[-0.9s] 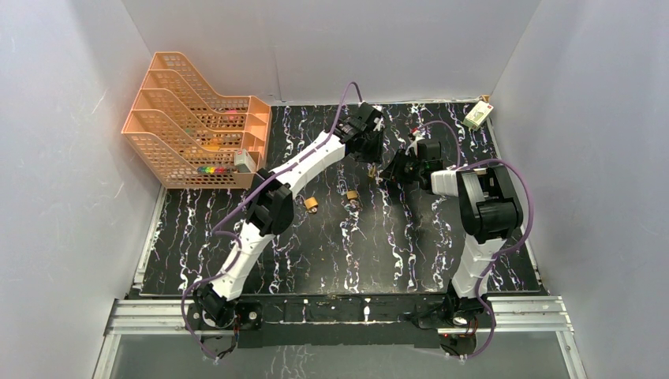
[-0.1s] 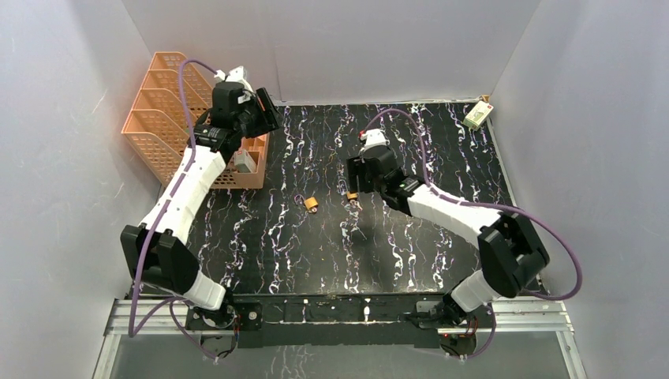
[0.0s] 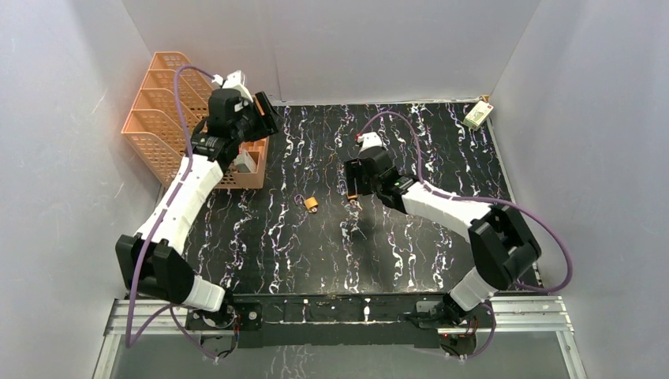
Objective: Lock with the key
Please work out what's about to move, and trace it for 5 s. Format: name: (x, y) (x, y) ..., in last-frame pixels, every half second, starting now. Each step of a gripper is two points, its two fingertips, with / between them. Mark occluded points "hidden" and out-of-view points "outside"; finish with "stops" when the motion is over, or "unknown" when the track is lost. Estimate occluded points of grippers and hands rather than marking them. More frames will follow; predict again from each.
brass padlock with long shackle: (353, 198) hidden hidden hidden hidden (353, 198) (344, 195) (333, 192) (325, 189) (324, 185) (319, 173)
robot's left gripper: (267, 125)/(284, 119) (270, 127)/(287, 122) (273, 126)/(289, 122) (273, 126)/(289, 121) (272, 126)/(288, 121) (273, 128)/(289, 123) (272, 129)/(288, 125) (286, 148)/(300, 155) (298, 158)/(299, 173) (304, 166)/(302, 179) (306, 167)/(304, 177)
robot's right gripper: (348, 183)/(368, 179) (338, 199)/(356, 194) (340, 199)/(357, 195) (345, 198)/(358, 195) (346, 195)/(355, 193) (344, 193)/(352, 192) (334, 203)/(341, 200) (330, 191)/(334, 187) (333, 194)/(332, 190) (332, 185)/(332, 180) (326, 177)/(326, 173)

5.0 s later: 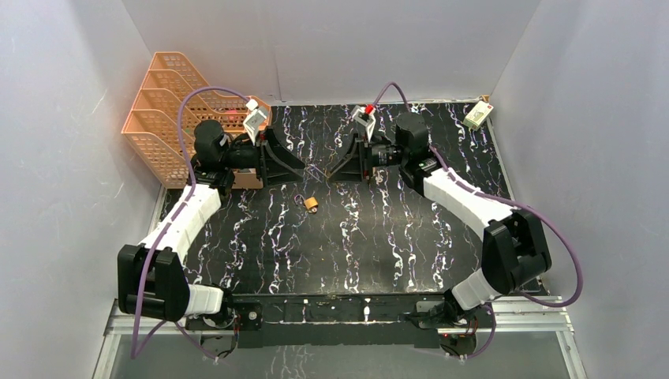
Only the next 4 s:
brass padlock with long shackle: (319, 173) (314, 170) (310, 175) (310, 175) (310, 175) (310, 175) (313, 168) (315, 153) (317, 152)
robot's left gripper: (305, 166)/(303, 178) (306, 165)/(305, 174) (306, 165)/(306, 169) (307, 165)/(307, 173) (307, 169)/(307, 170) (307, 168)/(307, 169) (307, 161)/(307, 161) (306, 145)/(306, 146) (305, 147)/(305, 148)
robot's right gripper: (328, 178)/(328, 173) (320, 174)/(321, 170) (317, 178)/(318, 174) (317, 177)/(318, 174) (317, 177)/(318, 173) (317, 178)/(318, 172) (321, 172)/(326, 157) (331, 171)/(338, 149) (328, 177)/(331, 155)

